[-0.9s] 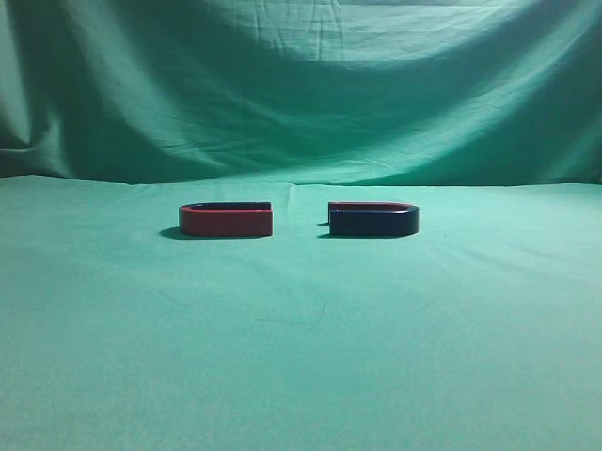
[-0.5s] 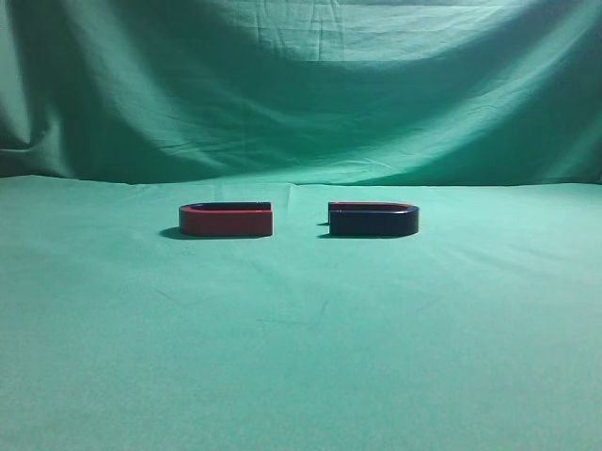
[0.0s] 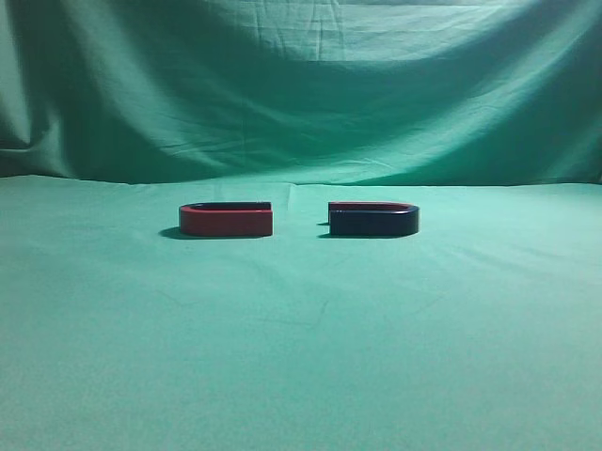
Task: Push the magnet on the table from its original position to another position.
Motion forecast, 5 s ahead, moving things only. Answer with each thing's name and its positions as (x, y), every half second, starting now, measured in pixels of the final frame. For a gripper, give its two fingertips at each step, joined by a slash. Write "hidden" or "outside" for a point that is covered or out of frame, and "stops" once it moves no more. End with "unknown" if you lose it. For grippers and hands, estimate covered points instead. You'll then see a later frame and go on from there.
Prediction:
horseshoe magnet with dark blue front: (373, 218) (373, 218) (373, 218) (373, 218) (373, 218) (373, 218) (373, 218) (339, 218) (313, 218) stops
robot's right gripper: outside outside outside outside (579, 100)/(579, 100) (449, 170)/(449, 170) (436, 216)/(436, 216) (396, 212)/(396, 212) (368, 202)/(368, 202) (426, 91)/(426, 91) outside

